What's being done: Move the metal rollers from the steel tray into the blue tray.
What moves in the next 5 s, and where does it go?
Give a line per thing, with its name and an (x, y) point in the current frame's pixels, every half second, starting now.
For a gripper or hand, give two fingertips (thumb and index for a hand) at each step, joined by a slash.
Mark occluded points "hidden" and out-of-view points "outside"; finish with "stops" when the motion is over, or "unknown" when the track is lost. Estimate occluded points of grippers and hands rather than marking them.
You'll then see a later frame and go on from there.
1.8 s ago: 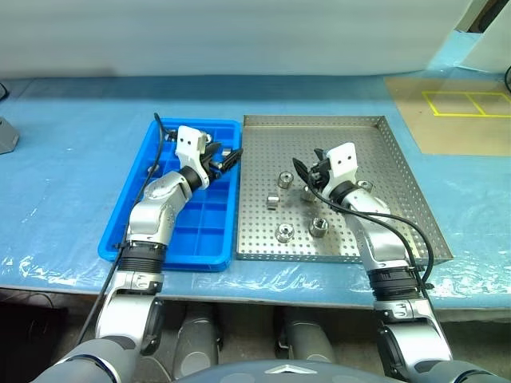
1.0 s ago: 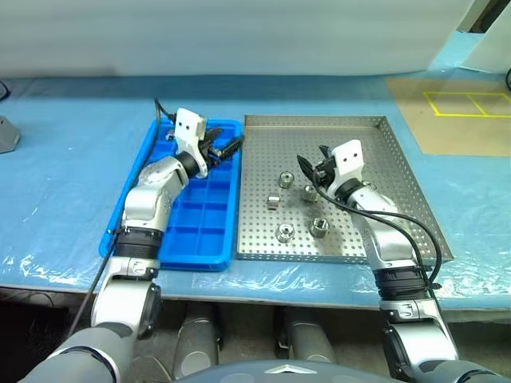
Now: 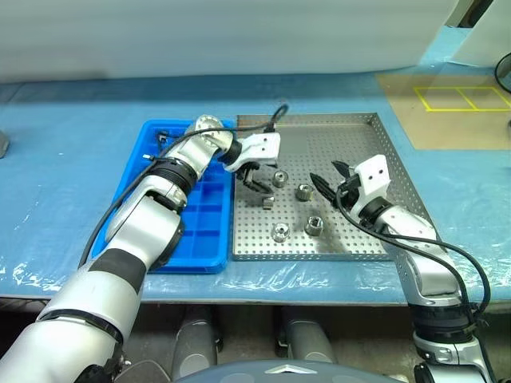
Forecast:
metal roller: (268, 202) (268, 202) (267, 202) (272, 182) (277, 161) (200, 166) (163, 185) (158, 200) (159, 201) (138, 211) (125, 219)
metal roller: (280, 232) (280, 232) (280, 232) (278, 232) (276, 231) (289, 234) (300, 237) (299, 237) (299, 236) (283, 233) (274, 231)
metal roller: (314, 226) (314, 226) (314, 226) (312, 225) (310, 224) (324, 230) (332, 236) (332, 235) (335, 235) (317, 228) (307, 223)
metal roller: hidden hidden hidden hidden hidden (377, 192) (386, 199) (384, 200) hidden (357, 185) (349, 181)
perforated steel tray: (323, 185) (324, 185) (323, 185) (320, 185) (317, 184) (337, 189) (351, 196) (349, 195) (349, 195) (328, 187) (315, 183)
left gripper: (276, 168)/(273, 192) (270, 190)/(259, 207) (271, 200)/(260, 217) (276, 177)/(268, 194) (282, 153)/(276, 172) (198, 158)/(206, 175) (160, 179)/(172, 193) (159, 188)/(176, 198) (202, 162)/(221, 178) (271, 169)/(280, 190) (272, 167)/(279, 183)
right gripper: (310, 173)/(332, 161) (312, 176)/(336, 165) (312, 176)/(336, 166) (306, 173)/(329, 162) (299, 170)/(323, 157) (252, 159)/(268, 139) (224, 181)/(231, 158) (224, 188)/(232, 164) (249, 179)/(259, 157) (305, 193)/(323, 174) (317, 196)/(338, 179)

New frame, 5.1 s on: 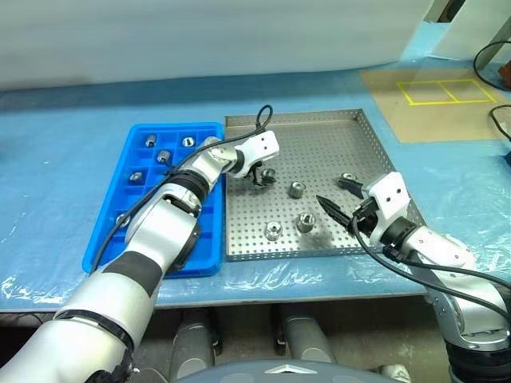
metal roller: (123, 220) (122, 222) (121, 223) hidden hidden (154, 201) hidden hidden hidden hidden hidden
metal roller: (268, 176) (265, 176) (263, 177) (251, 167) (235, 154) (201, 164) (176, 189) (176, 194) (184, 186) (192, 177) (192, 182)
metal roller: (273, 231) (272, 231) (271, 231) (271, 231) (271, 233) (286, 234) (303, 238) (306, 239) (304, 238) stops
metal roller: (306, 223) (304, 222) (303, 221) (303, 222) (303, 223) (320, 229) hidden hidden hidden hidden (335, 236)
metal roller: (347, 180) (345, 180) (343, 180) hidden hidden (382, 195) (392, 202) (397, 204) (393, 202) stops
perforated steel tray: (313, 183) (311, 183) (308, 183) (308, 183) (308, 184) (331, 190) (355, 197) (359, 199) (355, 198) stops
left gripper: (269, 166)/(276, 180) (267, 168)/(272, 183) (264, 171)/(268, 186) (256, 161)/(260, 175) (241, 147)/(248, 162) (202, 154)/(214, 170) (174, 180)/(189, 195) (175, 186)/(189, 201) (182, 177)/(196, 192) (189, 169)/(203, 183) (188, 170)/(204, 182)
right gripper: (316, 195)/(338, 179) (314, 195)/(335, 179) (311, 195)/(333, 179) (300, 187)/(320, 170) (285, 177)/(305, 159) (243, 187)/(252, 166) (210, 205)/(211, 181) (207, 209)/(209, 184) (210, 207)/(214, 183) (214, 205)/(219, 181) (219, 200)/(224, 176)

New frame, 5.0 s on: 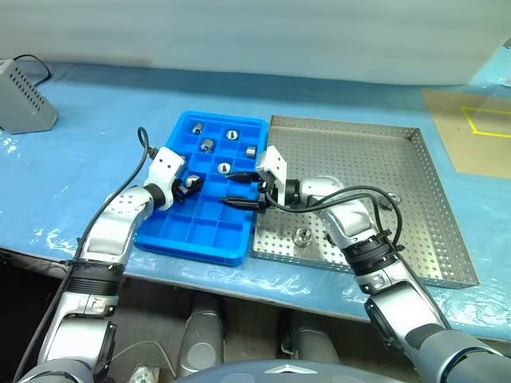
metal roller: hidden hidden (130, 217) (127, 221) (125, 223) (121, 226) (116, 230) (124, 226) (119, 229) stops
metal roller: (192, 182) (184, 185) (163, 194) (159, 197) (157, 198) (153, 200) (148, 203) (156, 200) hidden (150, 203) (150, 203)
metal roller: hidden hidden (299, 191) (299, 187) (302, 179) (304, 173) (306, 168) (314, 164) (313, 155) (314, 145) (318, 134)
metal roller: (303, 237) (292, 234) (277, 231) (274, 231) (273, 226) (271, 225) (268, 226) (274, 226) (271, 227) (270, 225) (272, 220)
metal roller: (335, 236) (327, 230) (309, 224) (306, 223) (305, 219) (302, 216) (299, 215) (307, 217) (302, 216) stops
metal roller: (390, 201) (374, 192) (350, 183) (347, 181) (345, 176) (341, 174) (338, 173) (344, 175) (340, 174) stops
perforated steel tray: (354, 197) (342, 191) (318, 184) (313, 183) (311, 179) (308, 178) (305, 177) (311, 178) (307, 177) stops
left gripper: (188, 170)/(204, 182) (255, 144)/(267, 166) (303, 168)/(308, 191) (301, 178)/(304, 199) (298, 177)/(303, 195) (297, 168)/(305, 185) (297, 153)/(309, 171) (302, 188)/(303, 211) (279, 198)/(273, 221) (282, 213)/(274, 237) (283, 211)/(278, 232)
right gripper: (219, 200)/(224, 176) (265, 201)/(275, 180) (299, 206)/(316, 189) (307, 206)/(327, 191) (308, 211)/(328, 196) (304, 215)/(324, 199) (299, 217)/(318, 201) (334, 219)/(354, 204) (323, 226)/(342, 211) (323, 224)/(343, 209) (319, 223)/(339, 208)

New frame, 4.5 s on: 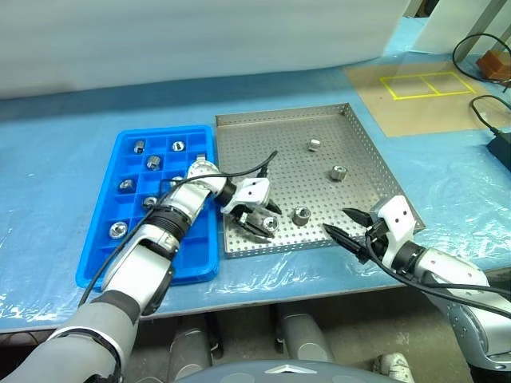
metal roller: (118, 230) (119, 230) (119, 230) (119, 230) hidden (175, 195) (173, 196) (171, 197) (167, 199) (164, 201) hidden
metal roller: (150, 203) (150, 203) (151, 203) (161, 198) (187, 187) (202, 182) (205, 180) (203, 181) (200, 182) (197, 182) hidden
metal roller: (314, 145) (318, 134) (322, 123) (339, 121) (375, 131) (396, 139) (401, 140) (398, 140) (393, 138) (388, 136) (376, 132)
metal roller: (270, 225) (272, 220) (275, 215) (253, 201) (201, 196) (176, 202) (170, 214) (175, 220) (176, 225) (177, 231) (174, 234)
metal roller: (301, 215) (301, 215) (301, 215) (310, 219) (332, 227) hidden (343, 236) (343, 235) (341, 233) (339, 231) (331, 228)
metal roller: (339, 173) (339, 173) (339, 173) (339, 173) hidden (403, 204) (401, 203) (400, 203) hidden hidden hidden
perforated steel tray: (306, 177) (306, 177) (306, 177) (317, 180) (344, 188) (361, 195) (365, 197) (362, 195) (358, 193) (354, 191) (344, 188)
left gripper: (282, 213)/(274, 237) (283, 211)/(278, 232) (283, 208)/(283, 228) (259, 193)/(263, 212) (204, 187)/(215, 204) (176, 191)/(192, 207) (168, 204)/(186, 219) (177, 202)/(196, 218) (197, 185)/(213, 205) (217, 169)/(230, 192) (240, 168)/(253, 195)
right gripper: (323, 224)/(343, 209) (319, 223)/(339, 208) (316, 222)/(335, 206) (294, 217)/(308, 198) (247, 210)/(251, 185) (229, 218)/(228, 192) (227, 222)/(225, 196) (233, 217)/(233, 192) (243, 205)/(247, 182) (254, 194)/(260, 172) (277, 193)/(288, 174)

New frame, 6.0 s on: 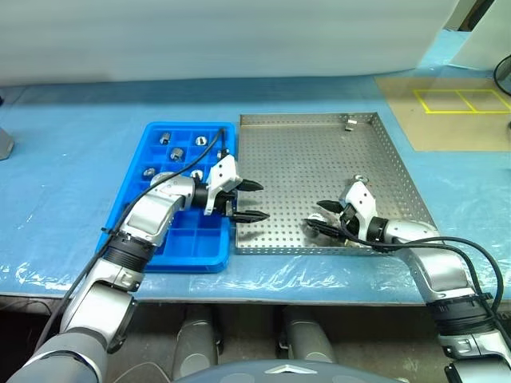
metal roller: hidden hidden hidden (147, 208) hidden (164, 199) (166, 198) (165, 199) hidden hidden hidden
metal roller: hidden hidden hidden (180, 188) (195, 183) (197, 182) (198, 181) (197, 182) hidden hidden hidden
metal roller: (351, 124) (356, 126) (360, 127) (365, 128) (385, 136) (389, 137) (376, 153) hidden (321, 213) (313, 209) (307, 205)
metal roller: hidden hidden hidden (162, 235) (175, 229) (177, 227) (178, 226) (177, 226) hidden hidden hidden
metal roller: (315, 223) (298, 211) (276, 196) (255, 181) (226, 178) (211, 188) (210, 199) (207, 207) (200, 209) (191, 212) (184, 215)
metal roller: (359, 183) hidden hidden hidden (392, 198) (391, 197) (393, 198) (391, 197) (381, 192) (368, 186) (359, 181)
perforated steel tray: (325, 182) (329, 183) (333, 184) (337, 185) (354, 191) (356, 192) (358, 193) (356, 192) (346, 189) (333, 185) (324, 181)
left gripper: (263, 188)/(270, 215) (246, 182)/(254, 210) (226, 174)/(236, 202) (207, 167)/(218, 194) (168, 166)/(188, 189) (162, 184)/(180, 208) (163, 190)/(180, 214) (178, 179)/(194, 205) (212, 176)/(222, 202) (241, 178)/(249, 205) (261, 181)/(268, 208)
right gripper: (303, 219)/(316, 203) (286, 212)/(296, 195) (264, 202)/(272, 184) (243, 191)/(248, 173) (216, 188)/(221, 169) (201, 198)/(206, 180) (195, 208)/(200, 186) (211, 195)/(217, 173) (242, 192)/(251, 172) (273, 203)/(285, 185) (297, 213)/(313, 197)
human hand: outside outside outside outside outside (476, 173)/(462, 159) (400, 160)/(386, 152) (423, 210)/(412, 199) outside outside outside

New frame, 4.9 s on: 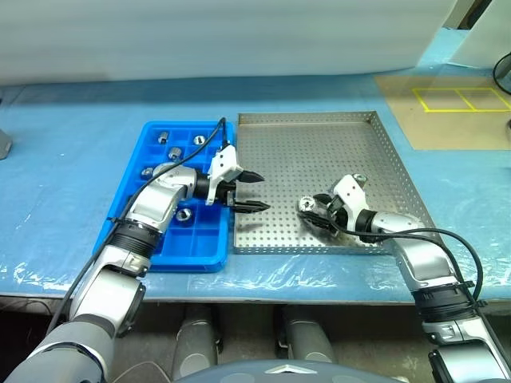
metal roller: hidden hidden (140, 212) (152, 206) (163, 200) (157, 203) (145, 209) (133, 215) hidden hidden hidden
metal roller: (307, 205) (308, 204) (291, 191) (253, 182) (236, 179) hidden hidden hidden hidden hidden hidden
metal roller: hidden hidden (155, 239) (165, 233) (174, 228) hidden hidden hidden hidden hidden (152, 247)
metal roller: (184, 215) (186, 216) (188, 215) (201, 211) (210, 209) (206, 210) (196, 213) (186, 216) stops
metal roller: (359, 181) (359, 182) (361, 183) (376, 190) (389, 196) (383, 192) (371, 185) (359, 177) (356, 179) (351, 182) (345, 184)
perforated steel tray: (323, 181) (324, 182) (327, 183) (341, 187) (353, 191) (347, 190) (335, 185) (323, 181) stops
left gripper: (264, 180)/(271, 207) (258, 185)/(264, 211) (236, 177)/(243, 204) (203, 180)/(216, 205) (191, 186)/(206, 210) (211, 182)/(225, 206) (244, 174)/(256, 199) (277, 167)/(287, 191) (273, 171)/(283, 196) (264, 173)/(274, 197) (255, 175)/(265, 199)
right gripper: (297, 212)/(313, 196) (299, 211)/(312, 198) (283, 198)/(294, 185) (246, 191)/(255, 175) (230, 189)/(237, 172) (254, 182)/(264, 166) (292, 174)/(308, 161) (330, 167)/(352, 155) (333, 171)/(355, 162) (331, 177)/(350, 169) (328, 183)/(345, 177)

